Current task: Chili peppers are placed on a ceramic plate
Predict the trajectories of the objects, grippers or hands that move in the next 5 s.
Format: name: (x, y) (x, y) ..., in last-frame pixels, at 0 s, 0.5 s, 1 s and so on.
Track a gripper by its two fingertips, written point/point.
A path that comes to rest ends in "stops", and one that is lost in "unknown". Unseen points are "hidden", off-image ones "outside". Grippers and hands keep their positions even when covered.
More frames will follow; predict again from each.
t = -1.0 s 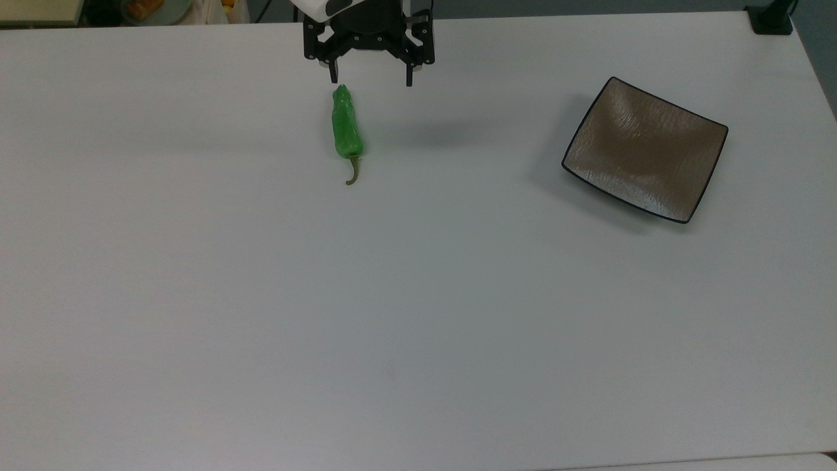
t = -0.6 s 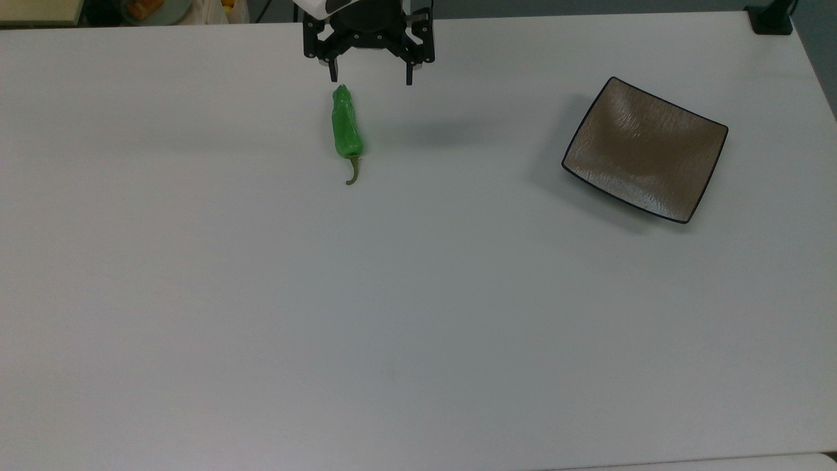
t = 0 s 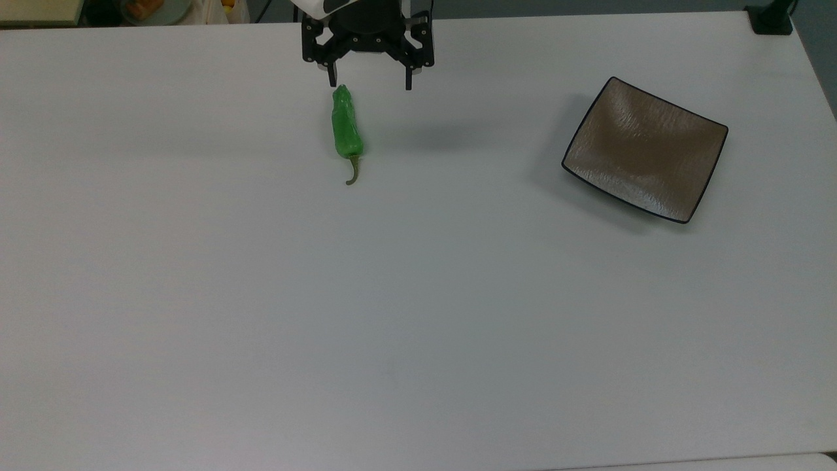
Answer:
green chili pepper: (347, 128) (347, 128) (347, 128) (347, 128) (347, 128) (347, 128) (347, 128) (347, 128) (348, 126) (354, 127) (395, 127)
gripper: (338, 80)/(406, 84) (340, 85)/(405, 89) (343, 88)/(404, 89) (346, 109)/(402, 109) (333, 117)/(388, 118) (320, 118)/(374, 118) (320, 126)/(372, 125) (333, 133)/(363, 132) (338, 134)/(356, 133) (343, 136)/(363, 136) (387, 139)/(408, 137)

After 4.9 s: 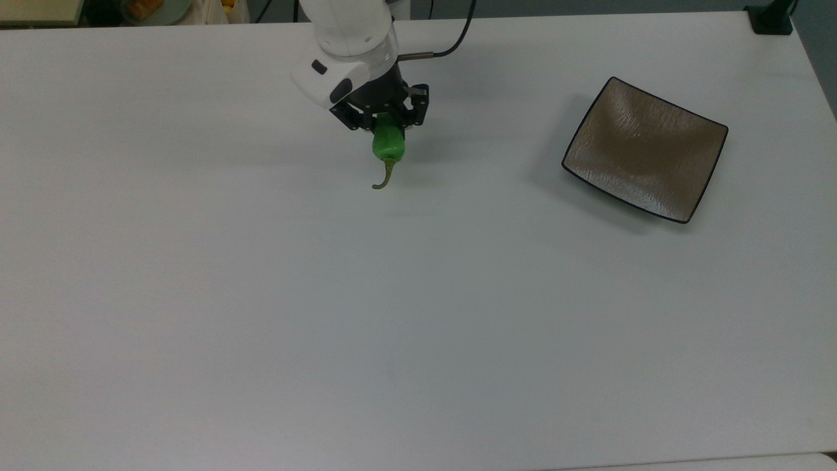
green chili pepper: (387, 128) (454, 119) (541, 115) (608, 132) (639, 144) (633, 164) stops
gripper: (380, 139)/(401, 138) (447, 131)/(469, 129) (534, 121)/(558, 118) (606, 146)/(630, 144) (626, 151)/(661, 149) (620, 151)/(683, 144) (581, 151)/(644, 148) (503, 117)/(560, 112) (440, 109)/(496, 107) (385, 88)/(446, 94) (347, 65)/(412, 69)

